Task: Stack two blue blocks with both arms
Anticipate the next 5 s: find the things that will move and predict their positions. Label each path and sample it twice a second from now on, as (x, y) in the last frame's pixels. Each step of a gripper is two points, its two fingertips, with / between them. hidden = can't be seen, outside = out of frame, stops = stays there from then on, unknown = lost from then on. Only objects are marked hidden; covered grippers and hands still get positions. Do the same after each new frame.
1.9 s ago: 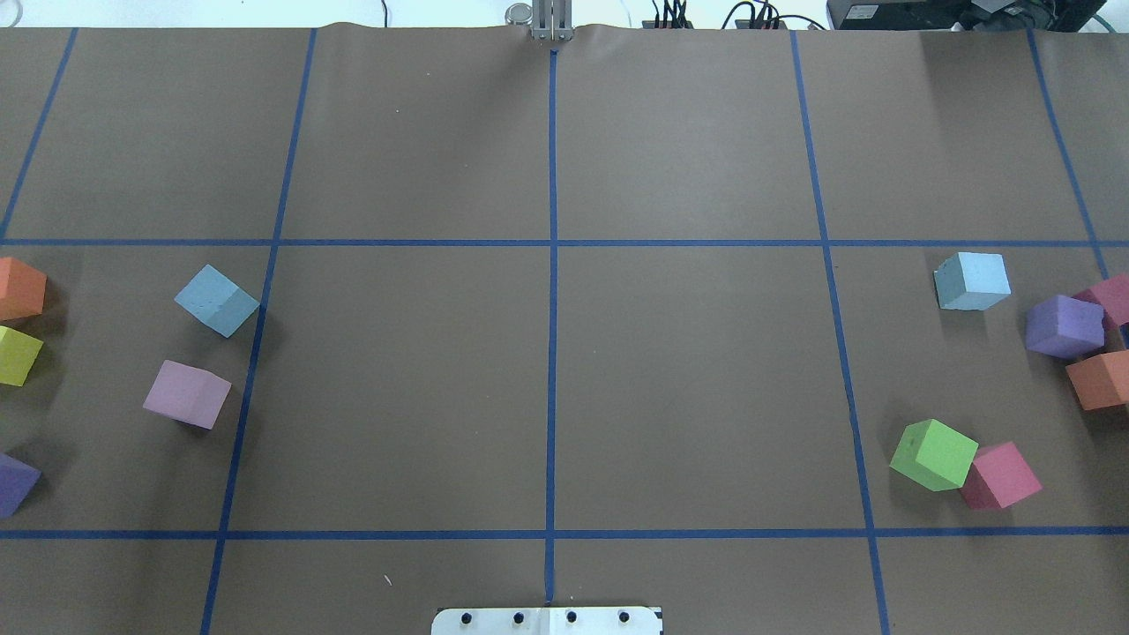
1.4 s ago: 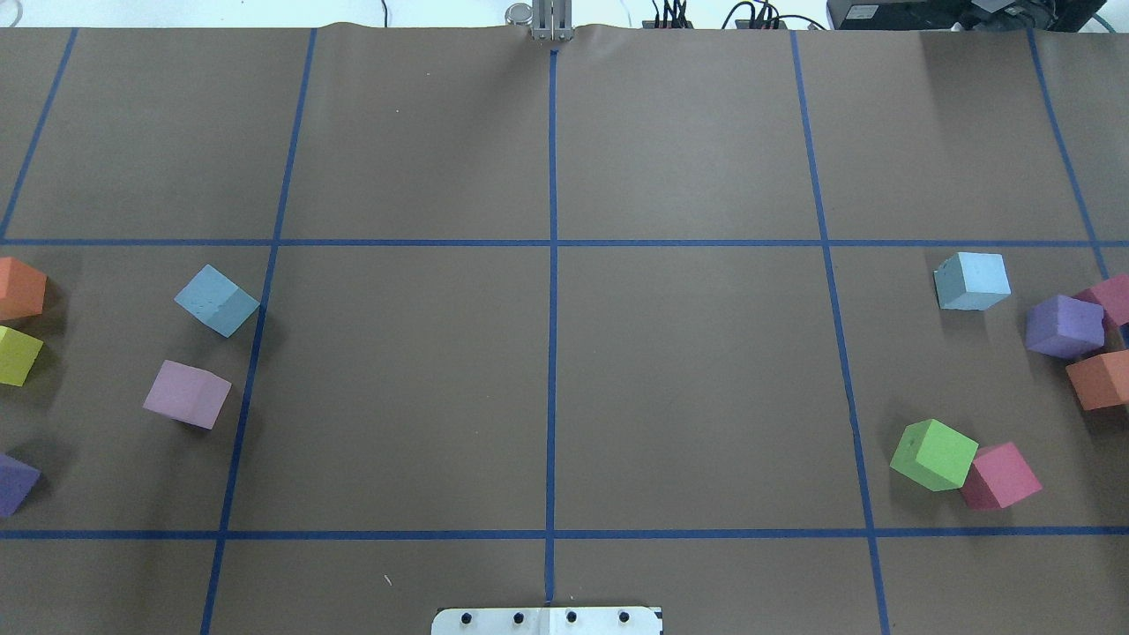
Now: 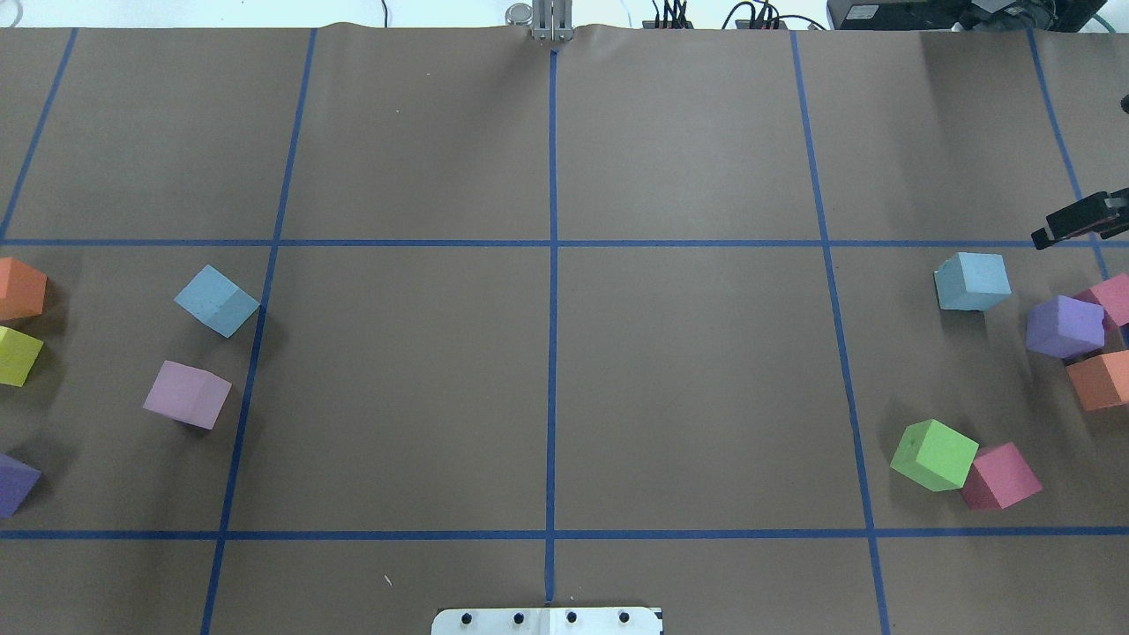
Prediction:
light blue block: (972, 280) (972, 280) (972, 280) (976, 281) (913, 284) (774, 289) (639, 294) (600, 313) (561, 333) (548, 339) (550, 337)
robot's right gripper: (1036, 242)/(1096, 231) (970, 255)/(1031, 246) (951, 266)/(1010, 258) (946, 283)/(1005, 275) (935, 273)/(973, 267) (794, 250)/(831, 247) (613, 287)/(654, 291) (521, 324)/(562, 328) (523, 336)/(564, 337) (531, 339)/(571, 338) (523, 328)/(578, 327)

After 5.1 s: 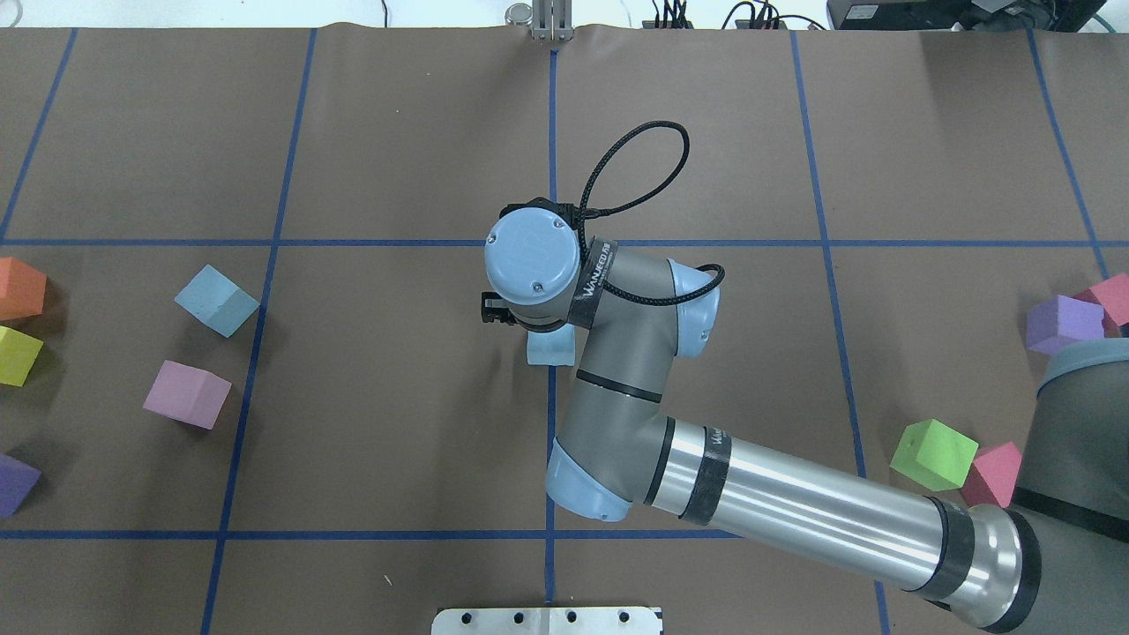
robot's left gripper: outside outside outside outside (59, 135)/(106, 170) (171, 198)/(218, 236) (189, 235)/(239, 268) (189, 256)/(241, 283) (198, 276)/(249, 303) (203, 288)/(253, 316) (217, 298)/(257, 321)
robot's right gripper: (516, 319)/(581, 317) (564, 245)/(636, 247) (748, 164)/(822, 157) (971, 139)/(1044, 122) outside outside outside stops

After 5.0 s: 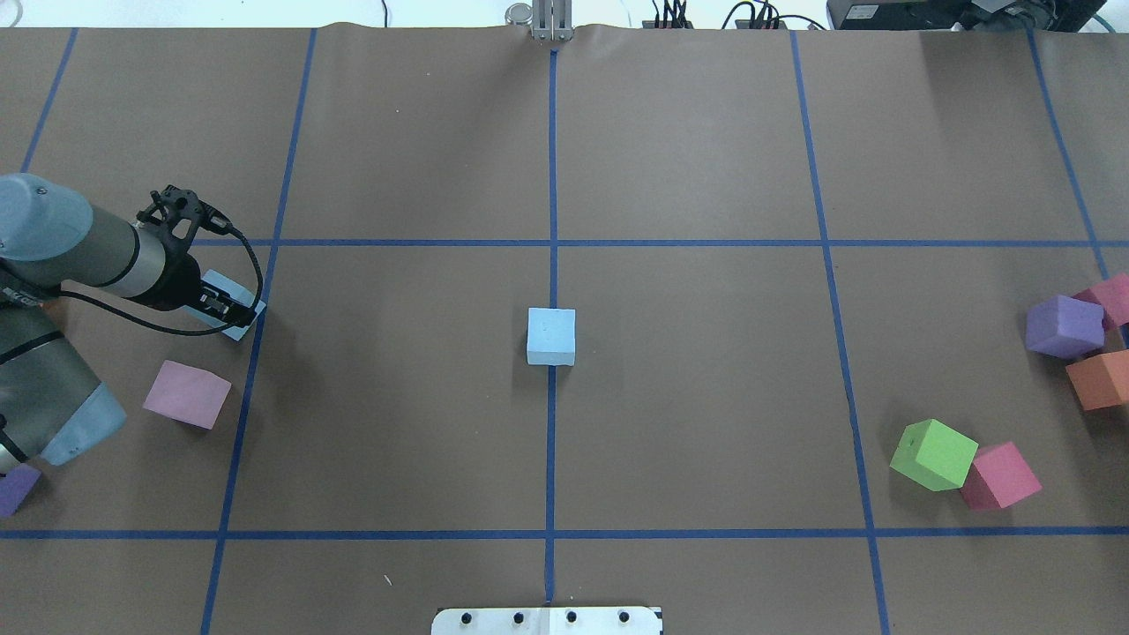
light blue block: (224, 305) (260, 289) (355, 264) (479, 309) (530, 314) (547, 316) stops
robot's left gripper: (218, 298)/(257, 321) (252, 285)/(283, 302) (348, 262)/(387, 275) (465, 305)/(509, 313) (527, 315)/(570, 321) (526, 317)/(569, 322) (526, 318)/(569, 322) (529, 318)/(570, 321) (530, 320)/(572, 324) (534, 325)/(577, 329) (528, 312)/(591, 318)

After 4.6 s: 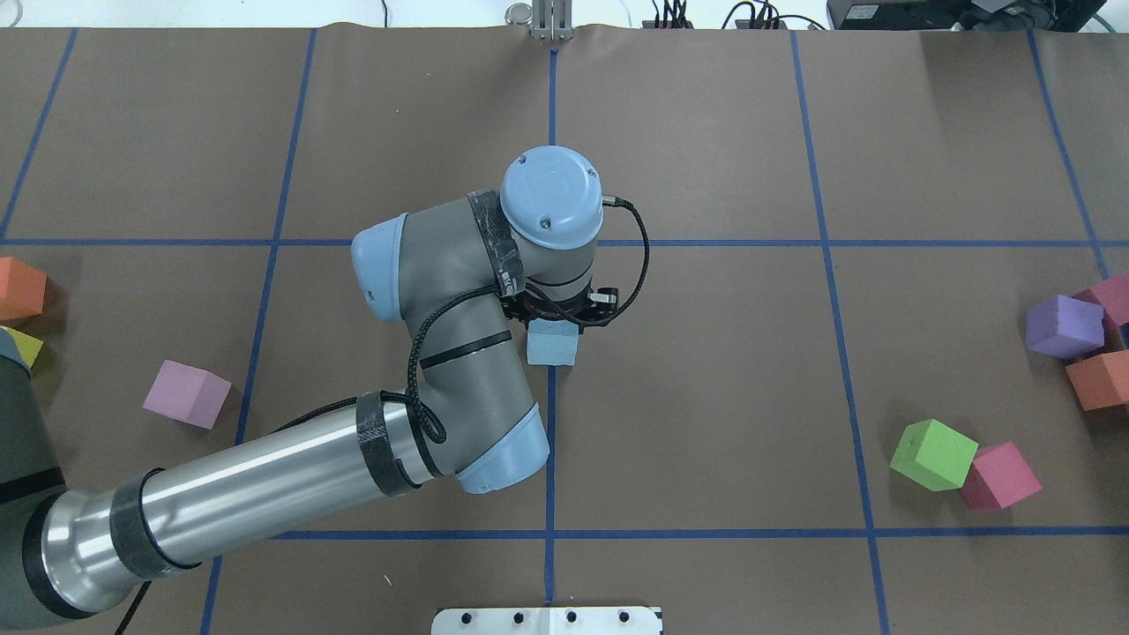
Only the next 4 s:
robot's left gripper: (534, 324)/(580, 328) (527, 308)/(595, 315) (507, 293)/(581, 303) (353, 237)/(430, 264) (58, 149)/(124, 191) outside outside outside outside

